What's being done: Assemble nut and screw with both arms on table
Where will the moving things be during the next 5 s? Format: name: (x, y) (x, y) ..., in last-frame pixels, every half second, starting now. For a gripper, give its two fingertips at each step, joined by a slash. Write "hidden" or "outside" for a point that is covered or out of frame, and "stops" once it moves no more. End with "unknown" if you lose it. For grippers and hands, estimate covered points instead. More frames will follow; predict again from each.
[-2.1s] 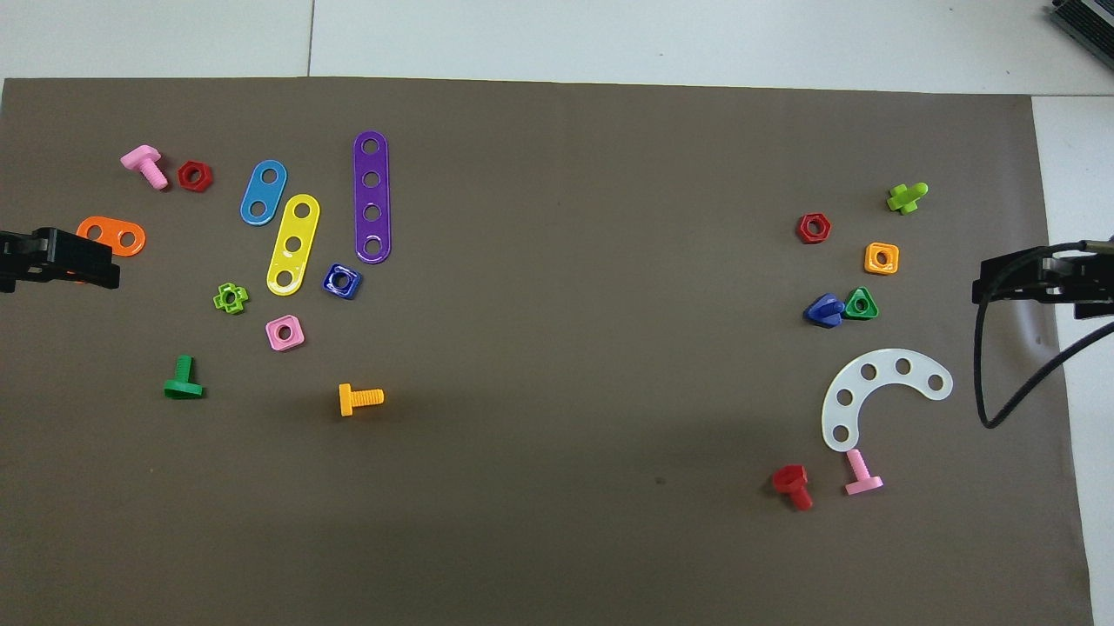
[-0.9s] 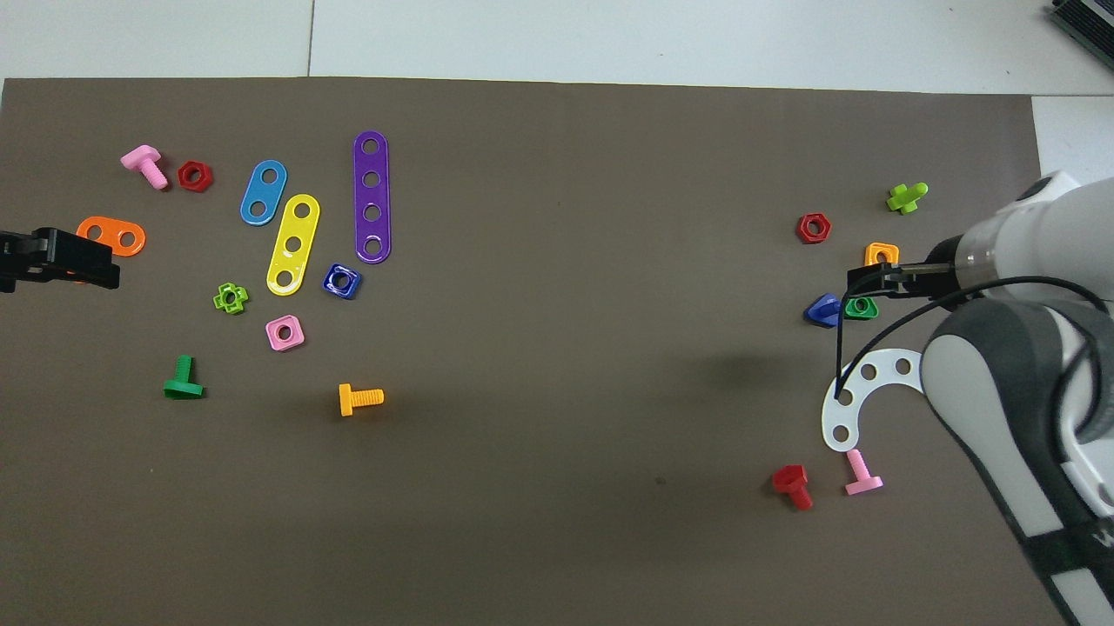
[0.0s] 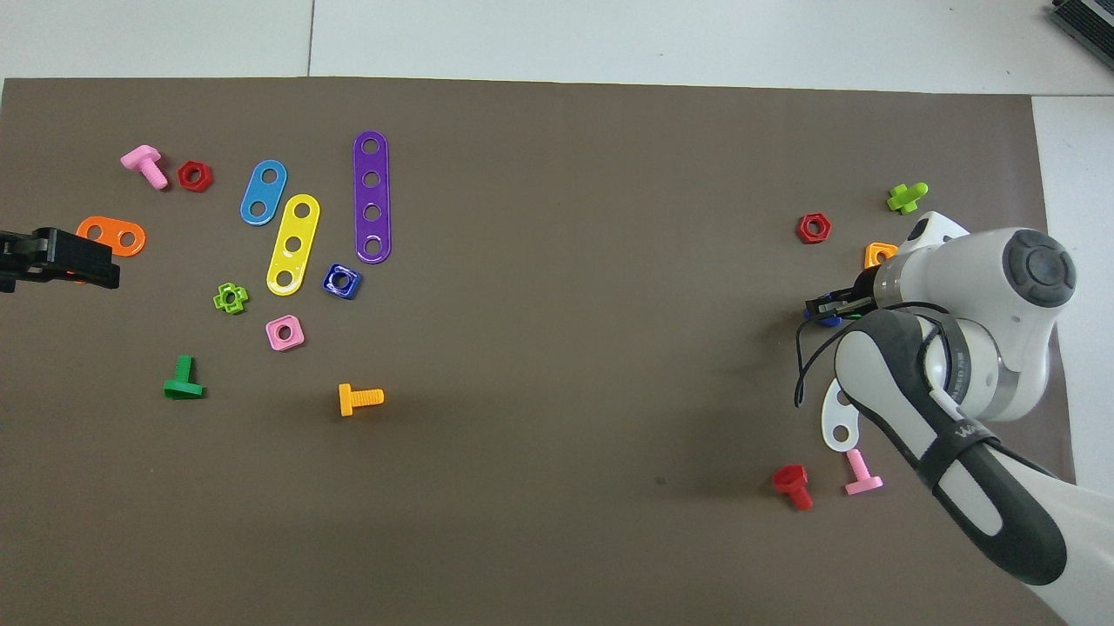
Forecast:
blue triangular-head screw: (825, 311) (825, 311) (822, 308) (775, 284) hidden hidden hidden (538, 294) stops
robot's left gripper: (105, 275)/(6, 280) (105, 275)/(6, 280) (105, 275)/(6, 280) (105, 275)/(6, 280) (105, 275)/(6, 280) (105, 275)/(6, 280) (105, 275)/(6, 280) (105, 274)/(6, 279) (109, 265)/(10, 270) (144, 261)/(49, 265) (225, 247)/(137, 251)
robot's right gripper: (843, 299)/(810, 307) (835, 304)/(814, 309) (830, 304)/(818, 307) (809, 261)/(795, 262) (636, 251)/(621, 251) (546, 269)/(533, 269) (544, 287)/(532, 287) (602, 250)/(542, 241) (813, 208)/(732, 192) (1008, 241)/(916, 230) (1101, 260)/(1003, 248)

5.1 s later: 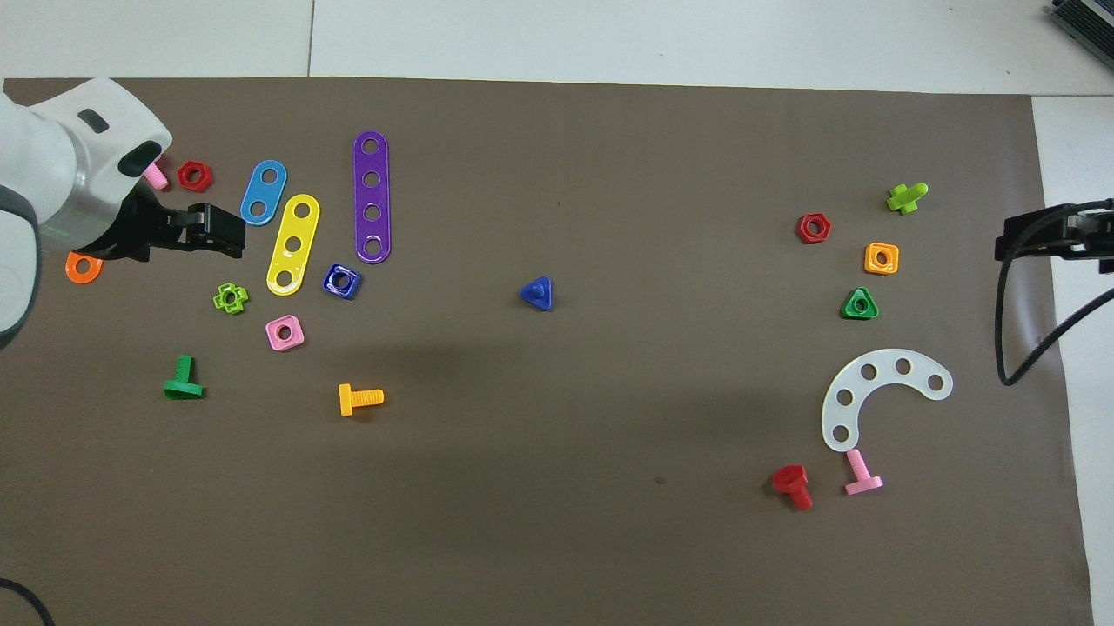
blue square nut: (343, 280) (343, 280) (343, 280) hidden (343, 280) (343, 280) (343, 280) (343, 280) (345, 281) (349, 282) (395, 267)
robot's left gripper: (235, 244)/(148, 249) (285, 230)/(202, 237) (350, 225)/(273, 230) (437, 232)/(370, 237) (383, 249)/(323, 244) (345, 262)/(294, 247) (359, 275)/(312, 256) (364, 286)/(322, 266) (363, 290)/(327, 272) (358, 285)/(333, 273) (403, 257)/(373, 252)
robot's right gripper: (1104, 260)/(1005, 248) (1102, 268)/(1003, 257) (1074, 289)/(977, 277) stops

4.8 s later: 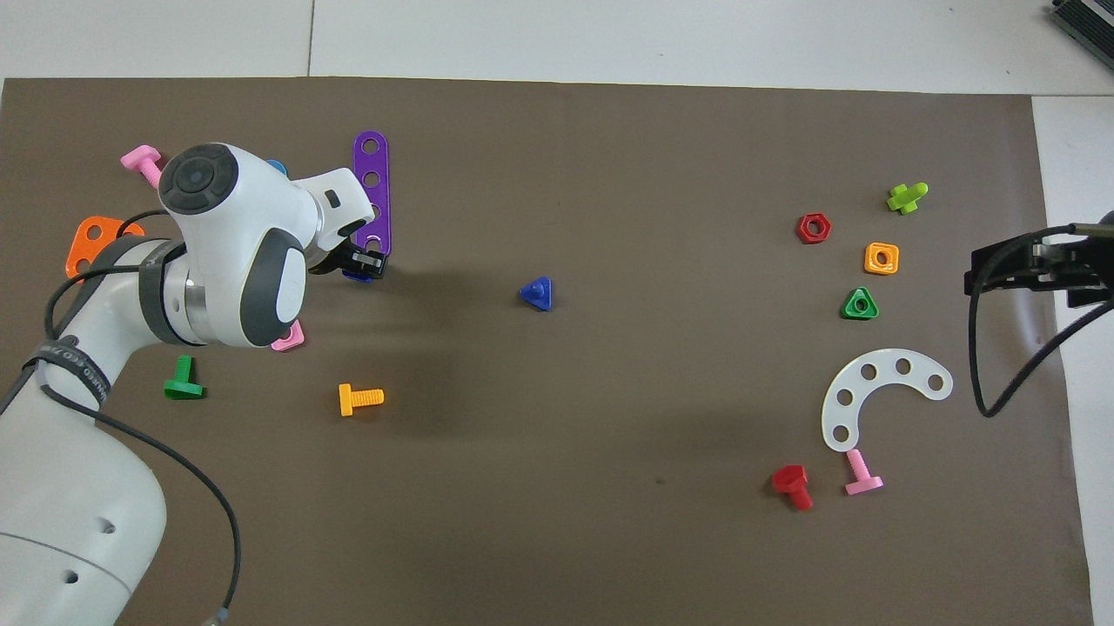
blue square nut: (360, 266) (452, 268) (510, 273) (536, 283) stops
robot's left gripper: (374, 267)/(346, 260) (469, 265)/(438, 263) (525, 268)/(494, 268) (549, 282)/(518, 283) (548, 281)/(517, 282) (552, 279)/(520, 280) (555, 276)/(509, 277) (464, 201)/(405, 212) (248, 157)/(182, 167) (161, 204)/(82, 210) (129, 254)/(36, 261)

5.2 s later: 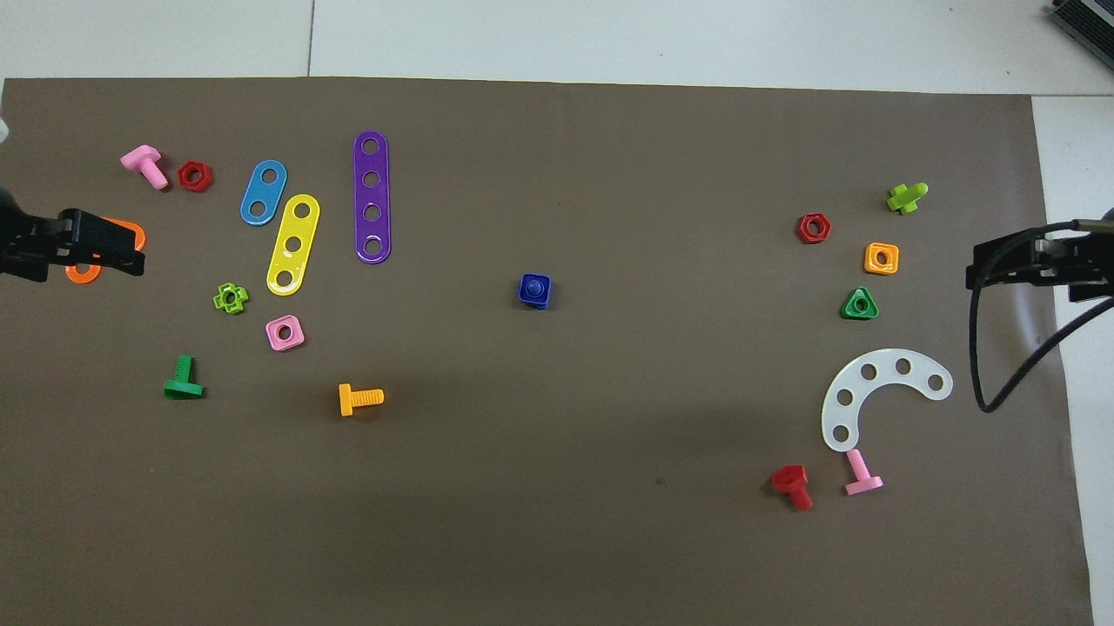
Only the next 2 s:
robot's left gripper: (131, 262)/(39, 269) (130, 236)/(37, 242) (128, 237)/(32, 241) (96, 237)/outside (66, 243)/outside

